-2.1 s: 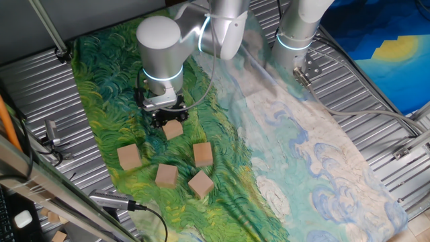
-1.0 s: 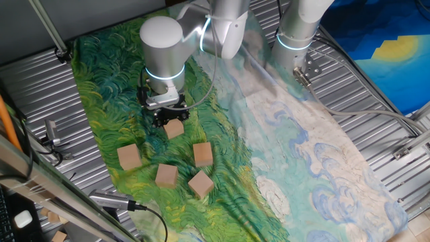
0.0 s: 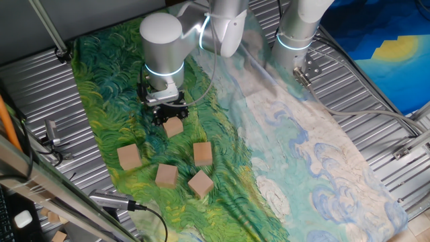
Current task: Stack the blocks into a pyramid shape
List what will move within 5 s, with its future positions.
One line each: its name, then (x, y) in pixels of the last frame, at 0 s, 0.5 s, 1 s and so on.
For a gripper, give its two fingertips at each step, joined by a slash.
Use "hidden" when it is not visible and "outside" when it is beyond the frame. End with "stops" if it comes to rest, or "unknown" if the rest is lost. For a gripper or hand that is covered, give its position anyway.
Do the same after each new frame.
wooden cube: (203, 154) (203, 154) (203, 154) (203, 154) (203, 154) (203, 154) (203, 154) (203, 154) (203, 153) (198, 150) (192, 146)
gripper: (180, 122)/(164, 127) (180, 123)/(164, 128) (182, 122)/(162, 128) (190, 125)/(162, 131) (196, 139)/(172, 143) (206, 142)/(182, 144) (214, 148)/(191, 150) (217, 154)/(194, 154) (213, 155)/(197, 155) (209, 151)/(193, 151) (203, 145)/(187, 146)

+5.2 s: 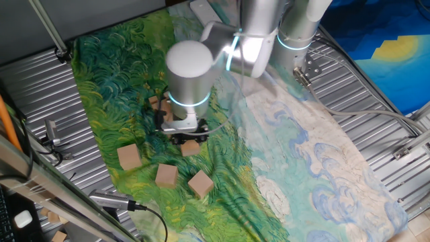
wooden cube: (190, 145) (182, 143) (181, 140) stops
gripper: (197, 144)/(180, 146) (190, 141)/(174, 144) (188, 138)/(172, 142) (188, 138)/(172, 143) (186, 136)/(172, 142) (186, 136)/(171, 142) (186, 136)/(172, 142) (187, 135)/(172, 142) (187, 135)/(173, 142) (187, 135)/(172, 142) (191, 134)/(172, 142)

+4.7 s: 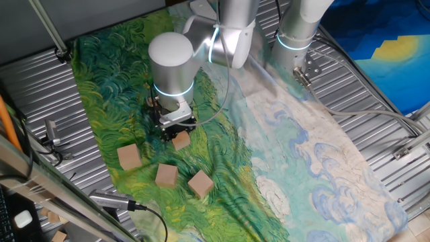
gripper: (187, 135)/(172, 142) (193, 134)/(172, 142) (200, 140)/(177, 144) (204, 150)/(179, 147) (212, 167)/(183, 157) (212, 171)/(185, 157) (212, 170)/(185, 158) (212, 170)/(185, 158) (214, 174)/(188, 160) (216, 184)/(192, 167) (213, 191)/(189, 174)

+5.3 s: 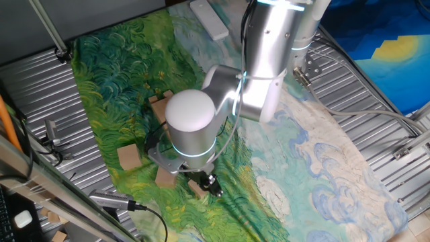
wooden cube: (201, 184) (201, 185) (200, 185) (201, 182) (203, 169) (202, 154) (197, 136) (193, 127) stops
gripper: (214, 193)/(189, 175) (212, 193)/(189, 177) (210, 191)/(190, 178) (210, 188)/(195, 179) (213, 175)/(196, 168) (214, 150)/(196, 148) (209, 131)/(191, 133) (200, 124)/(184, 129) stops

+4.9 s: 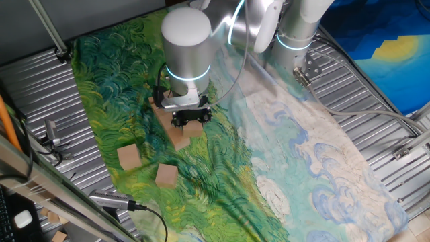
wooden cube: (193, 126) (191, 124) (184, 114) (173, 111) (170, 111) stops
gripper: (201, 125)/(184, 128) (199, 121)/(182, 124) (190, 109)/(174, 115) (179, 107)/(164, 114) (176, 107)/(162, 115) stops

